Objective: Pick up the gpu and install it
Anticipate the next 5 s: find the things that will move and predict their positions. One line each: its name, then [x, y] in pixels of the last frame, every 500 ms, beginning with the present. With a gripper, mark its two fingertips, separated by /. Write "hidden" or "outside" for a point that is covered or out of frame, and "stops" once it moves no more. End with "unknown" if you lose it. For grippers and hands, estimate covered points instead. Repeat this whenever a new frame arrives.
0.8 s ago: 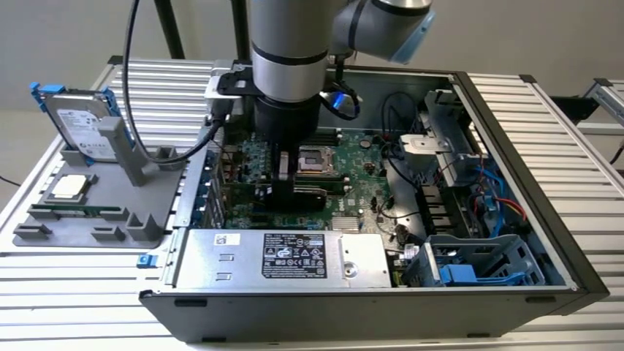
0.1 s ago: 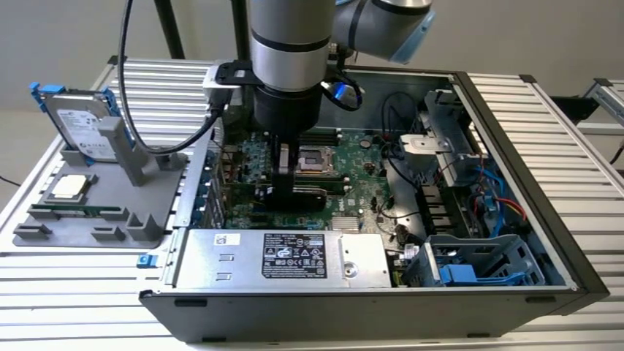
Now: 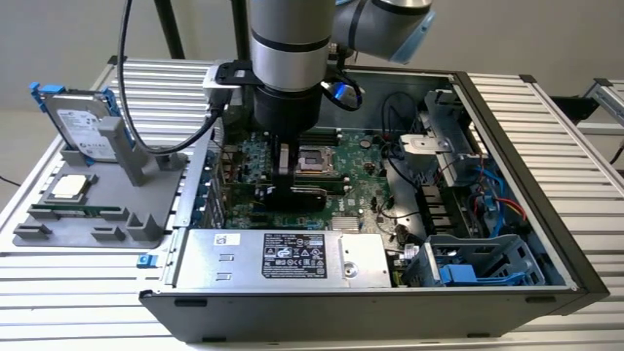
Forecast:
gripper: [283, 185]/[283, 185] [283, 185]/[283, 185] [283, 185]/[283, 185] [283, 184]/[283, 184] [283, 184]/[283, 184] [281, 184]/[281, 184] [275, 184]/[275, 184] [264, 184]/[264, 184] [256, 183]/[256, 183] [253, 178]/[253, 178] [245, 176]/[245, 176]

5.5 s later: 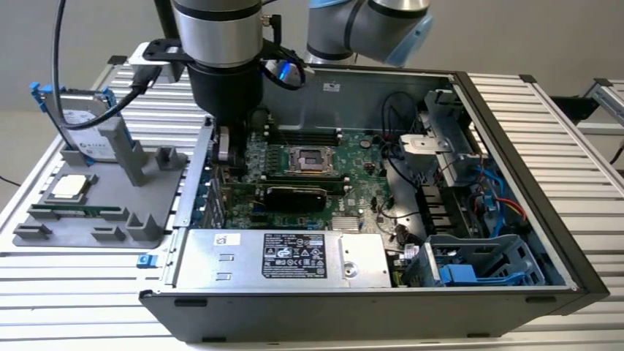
gripper: [238, 174]/[238, 174] [231, 174]/[231, 174] [228, 173]/[228, 173] [225, 172]/[225, 172] [223, 173]/[223, 173] [224, 175]/[224, 175] [230, 174]/[230, 174] [238, 174]/[238, 174] [250, 174]/[250, 174] [264, 175]/[264, 175] [274, 177]/[274, 177]

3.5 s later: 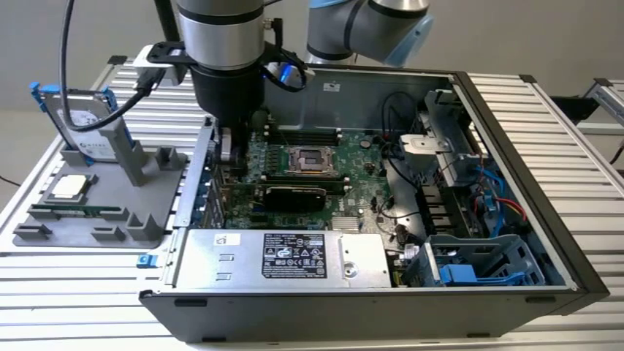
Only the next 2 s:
gripper: [238, 174]/[238, 174] [250, 174]/[250, 174] [264, 175]/[264, 175] [274, 177]/[274, 177] [284, 178]/[284, 178]

